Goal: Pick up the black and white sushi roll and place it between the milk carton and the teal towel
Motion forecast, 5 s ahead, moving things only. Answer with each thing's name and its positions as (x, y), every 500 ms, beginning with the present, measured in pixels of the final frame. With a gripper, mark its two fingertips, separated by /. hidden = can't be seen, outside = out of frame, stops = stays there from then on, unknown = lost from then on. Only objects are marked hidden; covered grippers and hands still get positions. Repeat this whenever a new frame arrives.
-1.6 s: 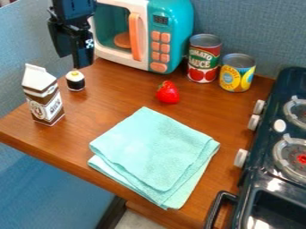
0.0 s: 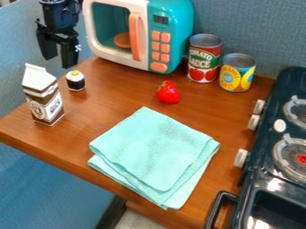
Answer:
black and white sushi roll: (76, 81) (76, 81) (76, 81) (76, 81) (76, 81) (80, 70) (99, 80) (103, 96) (99, 106) (96, 112) (98, 113)
black robot gripper: (51, 58)/(70, 66) (56, 63)/(74, 71) (61, 71)/(77, 82) (65, 78)/(79, 88) (68, 86)/(81, 91) (73, 76)/(86, 80) (92, 86)/(104, 91) (96, 101)/(107, 108) (91, 110)/(102, 117) (87, 114)/(98, 122) (82, 103)/(94, 110)

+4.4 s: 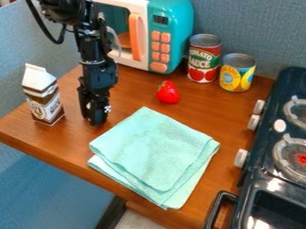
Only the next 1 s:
black robot gripper: (87, 116)/(99, 124) (83, 105)/(95, 113) (79, 95)/(92, 102)

